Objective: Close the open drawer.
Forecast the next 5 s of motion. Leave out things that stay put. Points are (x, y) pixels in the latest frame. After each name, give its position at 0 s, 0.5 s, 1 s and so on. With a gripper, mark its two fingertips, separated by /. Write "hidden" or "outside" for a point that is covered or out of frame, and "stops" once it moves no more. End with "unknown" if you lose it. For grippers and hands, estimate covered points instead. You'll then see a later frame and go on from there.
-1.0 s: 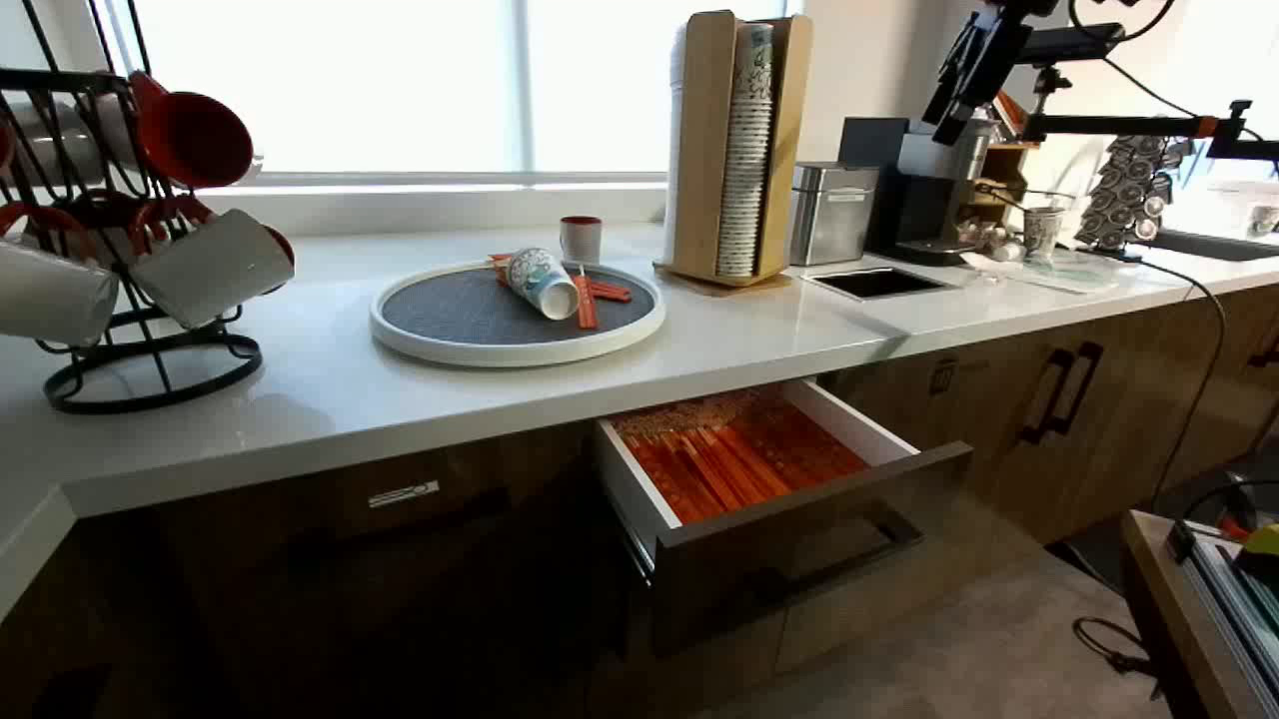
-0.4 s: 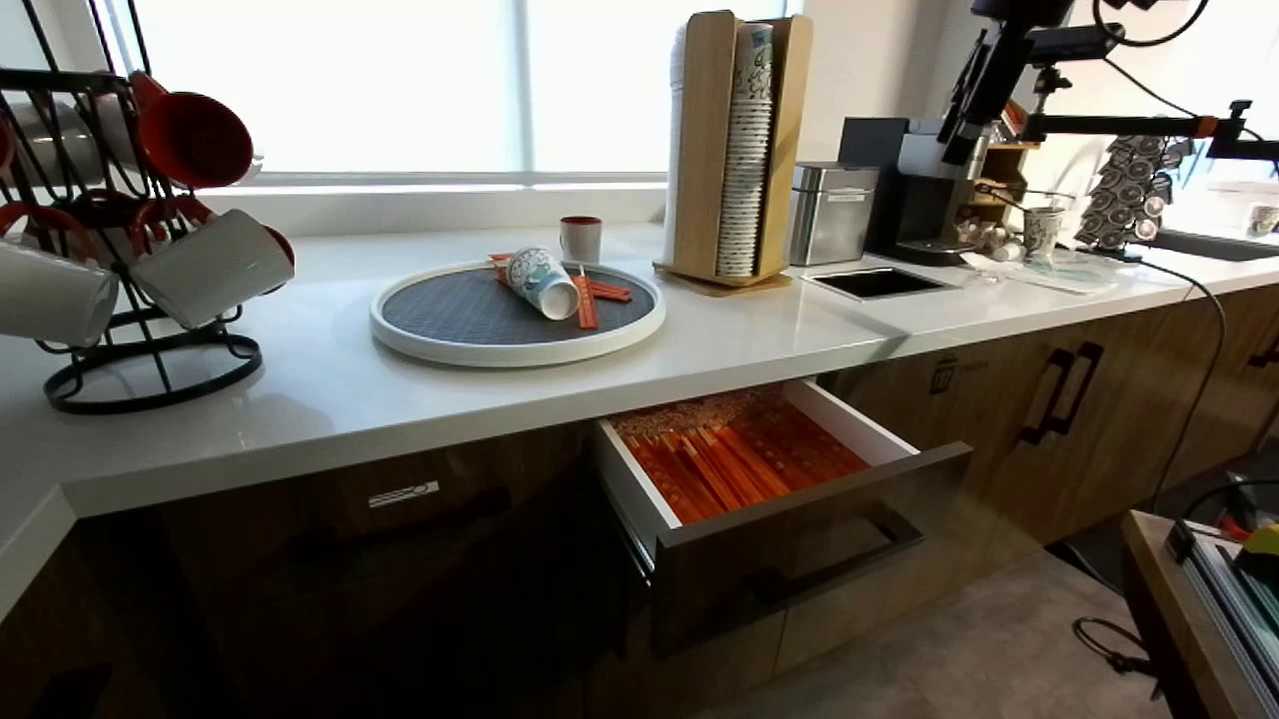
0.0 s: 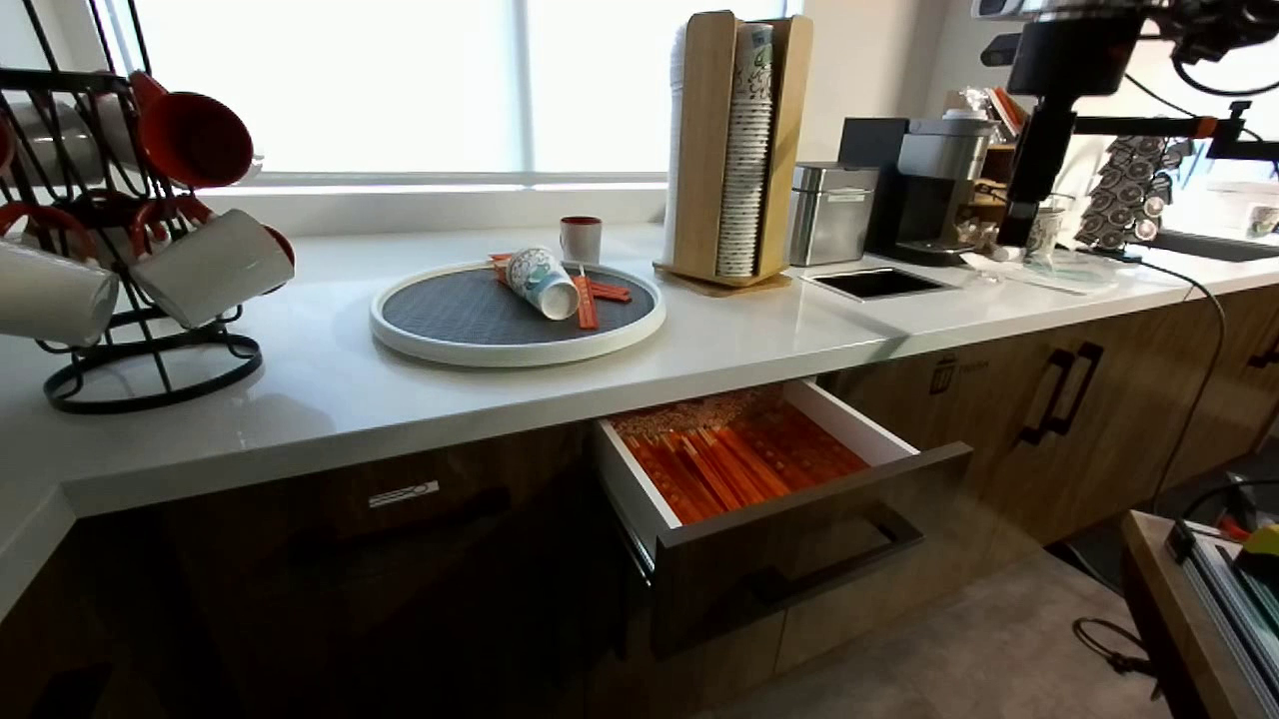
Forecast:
dark wooden drawer with black handle: (769, 505) (769, 505) (769, 505) (769, 505) (769, 505) (769, 505) (769, 505) (768, 504) (758, 495) (739, 479) (729, 469)
gripper: (1012, 223)/(1010, 245) (1071, 349)/(1072, 369) (1048, 347)/(1029, 367) (974, 405)/(937, 416) (926, 485)/(922, 486) (908, 518)/(908, 518) (884, 517)/(883, 517) (859, 516)/(859, 516) (844, 510)/(844, 510) (809, 476)/(808, 475) (804, 470)/(803, 470)

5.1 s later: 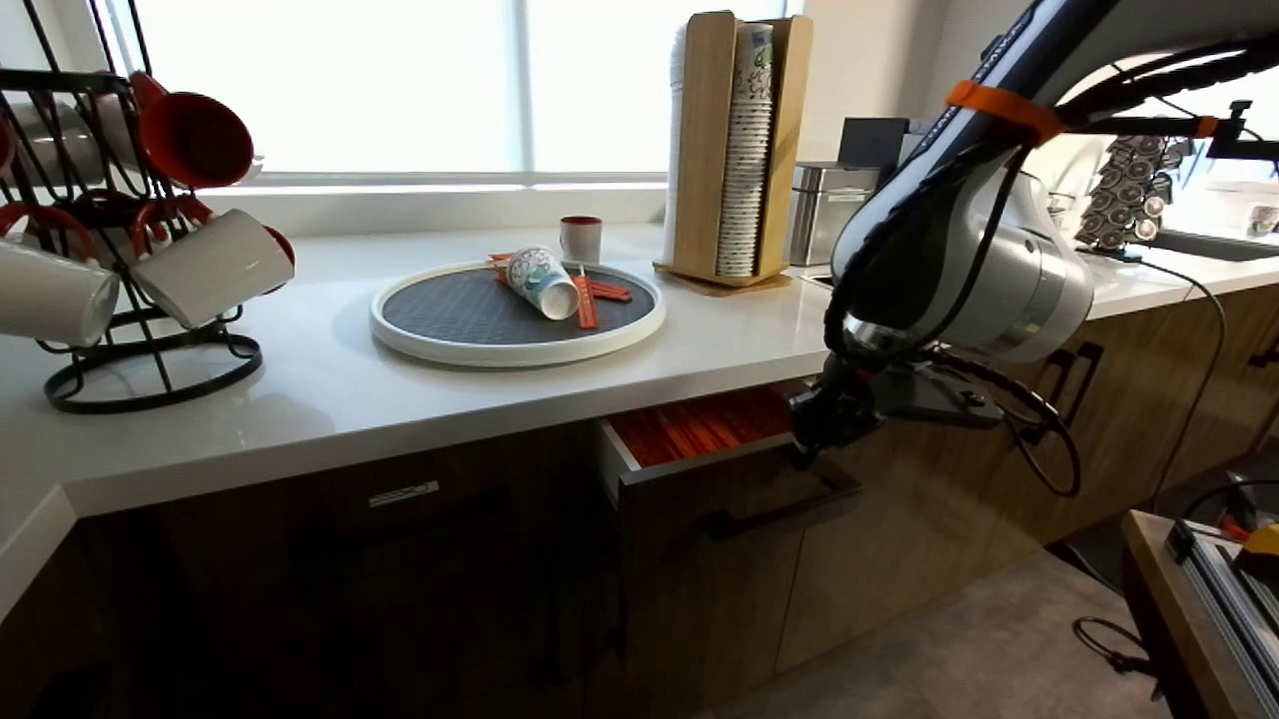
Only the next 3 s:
dark wooden drawer with black handle: (727, 467) (711, 452) (701, 443) stops
gripper: (797, 465)/(797, 465) (742, 431)/(741, 431) (714, 425)/(713, 425) (743, 449)/(743, 449) (755, 417)/(755, 417) (839, 393)/(823, 397) (900, 260)/(870, 275)

